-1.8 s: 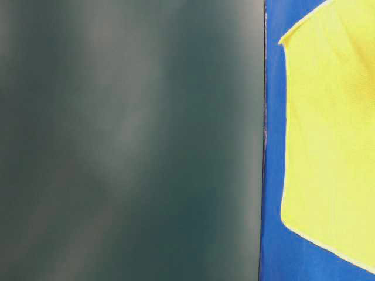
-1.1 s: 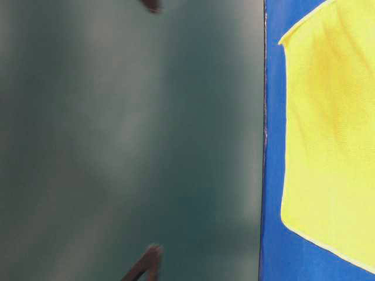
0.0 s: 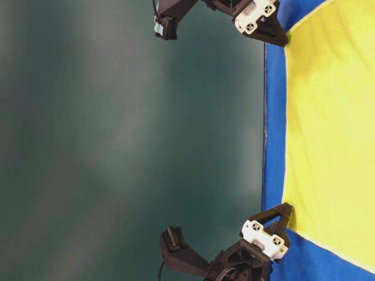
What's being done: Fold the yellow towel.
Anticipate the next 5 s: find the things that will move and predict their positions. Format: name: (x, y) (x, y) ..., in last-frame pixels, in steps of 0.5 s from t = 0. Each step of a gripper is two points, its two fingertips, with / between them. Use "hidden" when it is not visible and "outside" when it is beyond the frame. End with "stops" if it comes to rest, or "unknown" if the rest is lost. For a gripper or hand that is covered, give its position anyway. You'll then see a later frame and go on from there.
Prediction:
yellow towel: (334, 130) (333, 129) (329, 127) (326, 125) (336, 126) (347, 128) (347, 130) stops
left gripper: (291, 206)/(286, 203) (289, 211)/(285, 208) (277, 211)/(274, 208) (269, 212)/(266, 209) (299, 233)/(293, 229) (348, 253)/(339, 247) (343, 255)/(326, 243) (318, 240)/(293, 228) (322, 216)/(300, 216) (334, 218)/(315, 220) (338, 221)/(326, 223)
right gripper: (287, 43)/(284, 46) (289, 42)/(286, 45) (277, 41)/(274, 43) (268, 36)/(264, 38) (286, 15)/(282, 18) outside outside outside (305, 5)/(300, 11) (325, 7)/(321, 12) (329, 9)/(326, 13)

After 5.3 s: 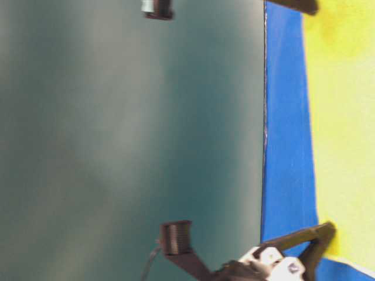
yellow towel: (343, 131) (285, 132) (265, 128) (246, 124) (260, 81) (270, 38) (288, 6) (322, 36) (331, 88) (330, 85) (325, 88)
left gripper: (333, 225)/(328, 223) (229, 231)/(224, 228) (207, 194)/(201, 190) (185, 156)/(179, 153) (202, 46)/(195, 44) (207, 0)/(200, 0) outside (306, 20)/(297, 19) (338, 88)/(322, 89) (359, 93)/(318, 108) (318, 135)/(290, 135)
right gripper: (317, 10)/(313, 13) (215, 7)/(212, 10) (198, 33)/(194, 36) (181, 59)/(178, 62) (178, 104)/(175, 106) (185, 77)/(181, 79) (193, 24)/(189, 26) (229, 77)/(225, 80) (246, 122)/(242, 125) (253, 122)/(249, 125) (260, 119)/(256, 122)

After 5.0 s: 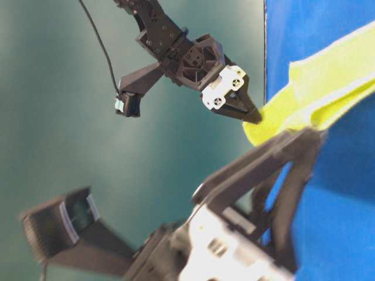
yellow towel: (325, 88) (330, 102) (333, 110) (333, 110) (333, 110) (333, 110) (334, 109) (333, 106) (327, 105) (319, 101) (326, 98)
left gripper: (319, 134)/(291, 133) (235, 218)/(220, 216) (185, 268)/(179, 265) (184, 271)/(177, 268) (202, 212)/(196, 210) (254, 153)/(249, 150) (298, 143)/(294, 140) (292, 146)/(289, 144) (279, 146)/(275, 144) (259, 146)/(254, 143) (289, 154)/(283, 151)
right gripper: (261, 119)/(257, 123) (241, 70)/(236, 73) (225, 32)/(218, 36) (214, 12)/(205, 17) (209, 32)/(203, 35) (249, 63)/(245, 66) (295, 83)/(291, 86) (294, 83)/(290, 85) (281, 78)/(278, 80) (260, 70)/(256, 73) (278, 52)/(274, 55)

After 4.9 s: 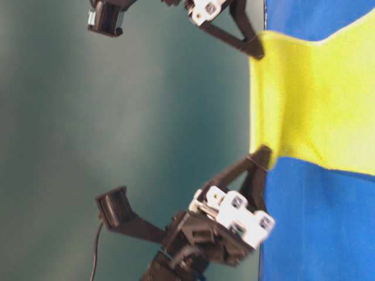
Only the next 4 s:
yellow towel: (321, 100) (346, 94) stops
left gripper: (270, 150)/(264, 147) (356, 169)/(348, 166) (369, 162)/(349, 159) (353, 176)/(322, 171) (226, 254)/(212, 232) outside outside outside outside
right gripper: (262, 56)/(258, 59) (330, 39)/(326, 43) (348, 39)/(342, 43) (339, 30)/(321, 40) (209, 2)/(201, 6) outside outside outside outside

